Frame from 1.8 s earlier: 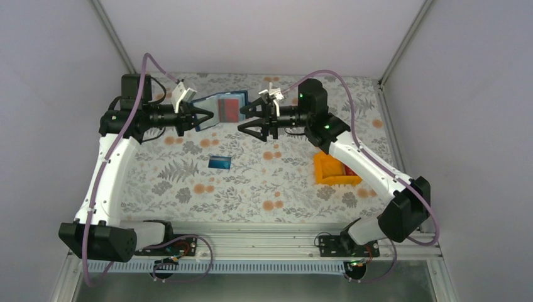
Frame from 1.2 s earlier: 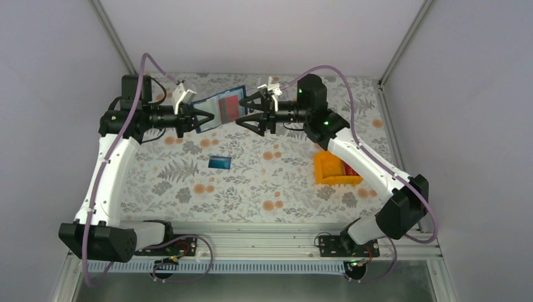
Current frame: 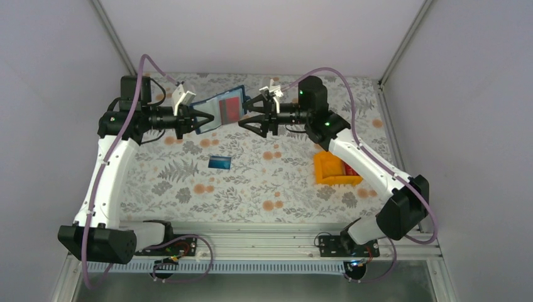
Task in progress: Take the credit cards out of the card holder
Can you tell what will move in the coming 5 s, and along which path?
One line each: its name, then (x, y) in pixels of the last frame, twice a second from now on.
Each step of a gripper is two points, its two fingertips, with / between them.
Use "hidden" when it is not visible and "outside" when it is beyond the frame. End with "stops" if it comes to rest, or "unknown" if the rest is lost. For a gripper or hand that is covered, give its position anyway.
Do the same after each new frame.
blue card holder: (219, 109) (220, 111) (218, 112) (215, 113) (213, 112) (214, 114) (214, 115) (213, 115) (211, 118) stops
red credit card: (230, 110) (230, 113) (224, 117) (218, 117) (215, 116) (214, 117) (217, 119) (219, 121) (218, 126) stops
robot's left gripper: (212, 116)/(213, 117) (212, 116)/(213, 117) (212, 117)/(213, 118) (210, 112)/(214, 122) (211, 111)/(216, 125) (212, 118)/(213, 119) (212, 119)/(213, 120) (212, 119)/(212, 120) (212, 123)/(212, 124) stops
robot's right gripper: (239, 123)/(243, 106) (234, 122)/(234, 113) (233, 125)/(233, 124) (225, 122)/(225, 121) (217, 120)/(217, 119) (216, 123)/(217, 119) (220, 121)/(222, 114) (225, 109)/(237, 95) (225, 110)/(242, 89) (230, 126)/(237, 102) (225, 126)/(224, 108)

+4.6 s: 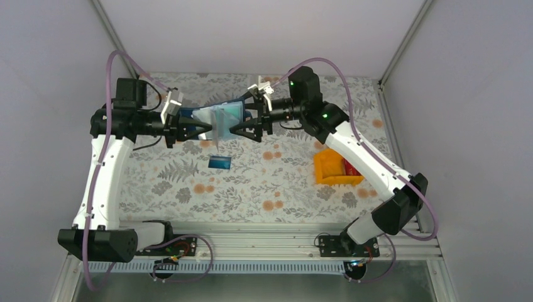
blue card holder: (215, 120) (215, 114) (225, 96) (240, 92) (225, 101) (223, 109) (221, 116) (214, 108) (217, 113) (216, 115) (216, 117)
red credit card: (216, 128) (217, 121) (224, 98) (234, 95) (217, 104) (213, 112) (211, 122) (204, 114) (208, 120) stops
robot's left gripper: (211, 125)/(211, 126) (211, 122)/(211, 124) (203, 102)/(214, 122) (196, 101)/(212, 117) (197, 101)/(213, 115) (202, 104)/(213, 119) (210, 120)/(210, 122) (203, 111)/(204, 112) (207, 116)/(208, 118) (208, 120)/(209, 121) (208, 119)/(209, 123)
robot's right gripper: (231, 130)/(233, 105) (224, 120)/(223, 115) (239, 86)/(241, 85) (247, 95)/(250, 94) (233, 102)/(235, 101) (233, 112)/(234, 109) (234, 121)/(236, 111) (257, 111)/(260, 93) (223, 119)/(224, 112) (216, 124)/(216, 121) (218, 123)/(218, 122)

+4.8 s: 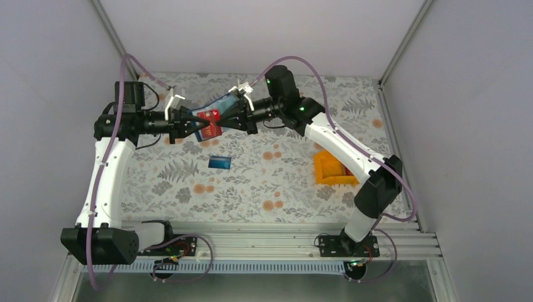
blue card holder: (216, 115) (217, 121) (216, 122) (212, 116) (207, 109) (214, 116) (215, 118) (216, 120) stops
red credit card: (210, 123) (213, 122) (232, 121) (273, 119) (314, 117) (338, 138) (345, 154) (349, 164) stops
robot's left gripper: (208, 120)/(209, 122) (209, 121)/(209, 122) (208, 119)/(209, 122) (202, 110)/(203, 111) (200, 105)/(201, 105) (208, 111)/(209, 112) (210, 116)/(211, 117) stops
robot's right gripper: (217, 124)/(217, 123) (223, 121)/(223, 121) (230, 118)/(230, 117) (261, 105)/(261, 105) (319, 117)/(320, 117) (341, 138)/(342, 138) (349, 149)/(350, 149) (353, 162)/(354, 162) stops

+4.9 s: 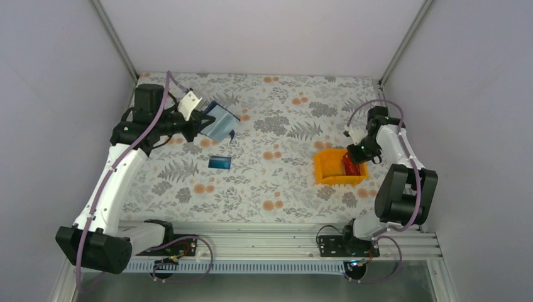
blue card holder: (218, 122) (218, 122) (219, 122) (219, 122) (220, 123) (220, 123) (220, 123) (220, 122) (221, 120) (211, 95) (201, 70)
robot's left gripper: (213, 117)/(214, 119) (214, 118)/(215, 119) (214, 118)/(215, 120) (214, 118)/(215, 120) (214, 119)/(216, 120) (214, 119)/(216, 121) (214, 119)/(216, 121) (215, 120)/(216, 122) (213, 121)/(214, 123) (195, 100)/(195, 103) (185, 64)/(185, 66)
robot's right gripper: (353, 161)/(354, 161) (356, 161)/(357, 161) (359, 161)/(362, 161) (362, 150)/(367, 148) (330, 166)/(333, 165) (337, 172)/(338, 171) (346, 168)/(346, 167) (341, 155)/(344, 153) (322, 90)/(348, 71) (306, 73)/(314, 35) (244, 99)/(251, 67)

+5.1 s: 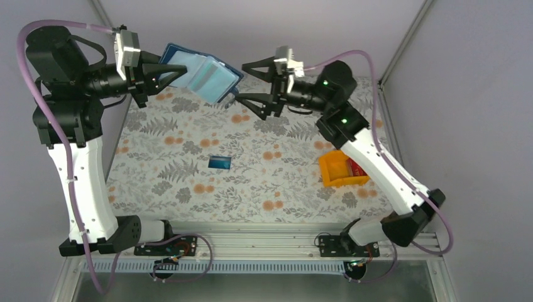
robot's left gripper: (184, 65)/(185, 68) (185, 68)/(185, 71) (185, 72)/(186, 74) (191, 82)/(192, 83) (190, 80)/(195, 87) (187, 83)/(201, 97) (197, 91)/(203, 100) (199, 95)/(203, 101) stops
robot's right gripper: (236, 96)/(243, 67) (218, 96)/(219, 82) (218, 94)/(218, 90) (208, 94)/(209, 91) (207, 92)/(208, 90) (205, 87)/(207, 85) (203, 89)/(204, 86) (205, 91)/(206, 87) (210, 110)/(211, 97) (212, 99)/(212, 95) (212, 101)/(213, 94)

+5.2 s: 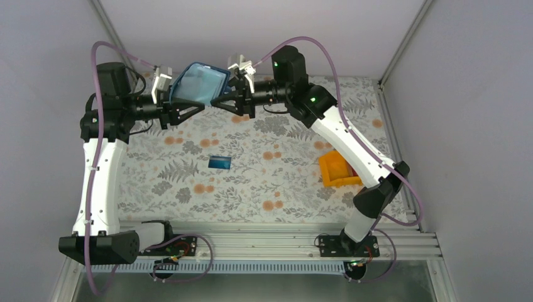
blue card holder: (200, 83) (199, 83) (195, 86) (190, 91) (188, 92) (191, 91) (196, 89) (204, 84) (204, 94) (203, 96) (200, 97)
robot's left gripper: (202, 99)/(203, 105) (202, 99)/(203, 106) (194, 89)/(206, 109) (183, 80)/(202, 96) (182, 82)/(200, 95) (186, 85)/(198, 94) (184, 84)/(198, 94) (173, 80)/(192, 91) (194, 96)/(195, 98) (195, 100)/(196, 102) (190, 99)/(191, 100)
robot's right gripper: (212, 102)/(213, 95) (211, 95)/(212, 91) (214, 94)/(214, 92) (214, 104)/(216, 102) (203, 109)/(205, 107) (203, 109)/(205, 108) (208, 107)/(210, 105) (224, 99)/(225, 97) (229, 108)/(230, 106) (251, 95)/(256, 85) (208, 128)/(207, 119)

